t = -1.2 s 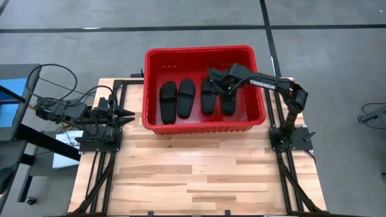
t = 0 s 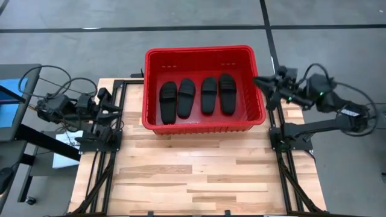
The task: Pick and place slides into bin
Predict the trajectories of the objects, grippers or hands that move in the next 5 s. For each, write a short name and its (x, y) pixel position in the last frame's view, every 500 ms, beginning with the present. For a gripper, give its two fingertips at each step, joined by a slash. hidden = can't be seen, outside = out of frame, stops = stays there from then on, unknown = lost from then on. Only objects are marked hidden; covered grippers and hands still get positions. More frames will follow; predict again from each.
robot's left gripper: (124, 110)/(123, 114) (131, 119)/(129, 123) (138, 129)/(136, 133) (140, 131)/(139, 136) (138, 141)/(136, 145) (139, 141)/(137, 145) (139, 141)/(137, 145) (139, 142)/(137, 146) (133, 149)/(130, 152) (138, 141)/(135, 145) (138, 141)/(135, 144)
robot's right gripper: (252, 79)/(253, 76) (251, 100)/(251, 98) (256, 106)/(256, 104) (251, 135)/(250, 132) (250, 145)/(248, 142) (246, 144)/(245, 142) (244, 149)/(243, 146) (243, 149)/(242, 147) (243, 149)/(242, 147) (246, 153)/(245, 151) (257, 171)/(254, 168)

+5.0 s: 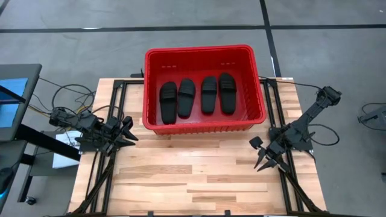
robot's left gripper: (138, 141)/(135, 144) (139, 142)/(137, 146) (130, 156)/(127, 159) (132, 162)/(128, 164) (140, 157)/(138, 160) (142, 154)/(140, 157) stops

